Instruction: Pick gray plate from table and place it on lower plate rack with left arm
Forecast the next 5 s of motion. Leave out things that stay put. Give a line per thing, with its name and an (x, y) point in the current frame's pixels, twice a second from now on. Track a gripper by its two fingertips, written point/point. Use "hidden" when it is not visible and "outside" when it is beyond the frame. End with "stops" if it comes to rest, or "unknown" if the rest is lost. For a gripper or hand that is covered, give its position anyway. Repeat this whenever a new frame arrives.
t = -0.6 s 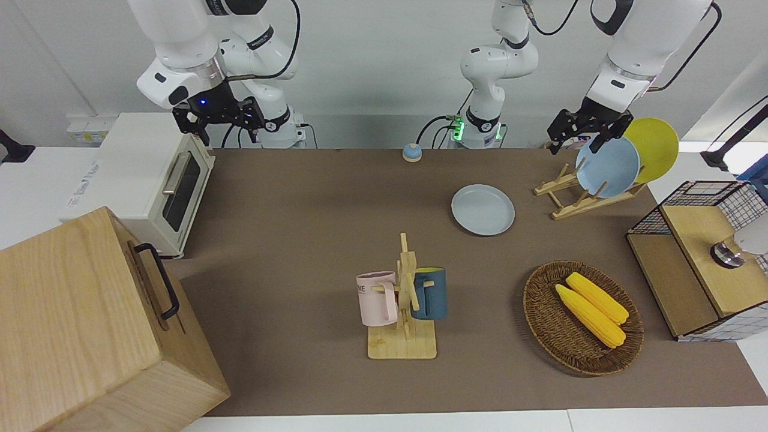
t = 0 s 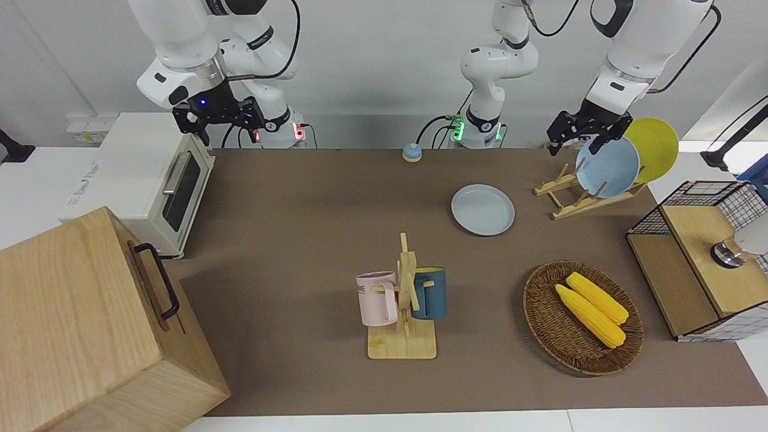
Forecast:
robot's left gripper: (554, 153)/(591, 151) (551, 150)/(587, 148) (541, 150)/(576, 149) (532, 165)/(565, 162) (516, 185)/(546, 182) (503, 195)/(531, 193) (496, 202)/(523, 200) (497, 204)/(518, 202) (506, 205)/(510, 205) (508, 206)/(509, 206) (517, 206)/(519, 206)

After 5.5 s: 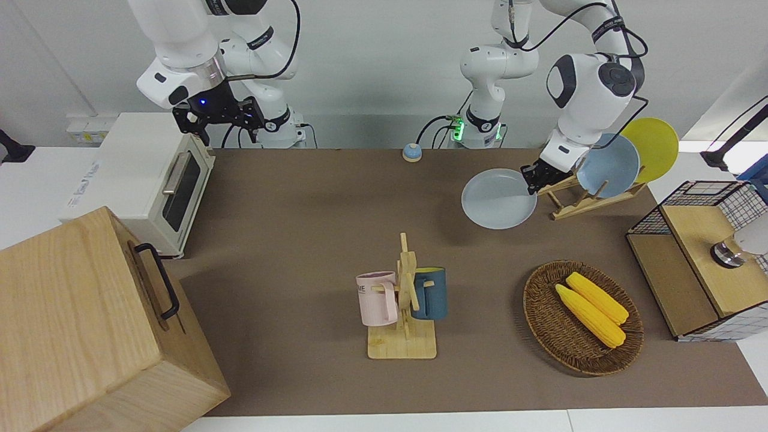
gray plate: (499, 199) (512, 179) (524, 166) (546, 161) (565, 158) (582, 166) (577, 178) (574, 183) stops
robot's left gripper: (531, 193)/(532, 193) (547, 171)/(548, 171) (560, 157)/(561, 157) (587, 144)/(588, 144) (607, 136)/(609, 135) (610, 141)/(611, 140) (602, 152)/(603, 151) (595, 164)/(596, 164) (586, 168)/(604, 159) (580, 169)/(605, 159) (563, 171)/(591, 164)

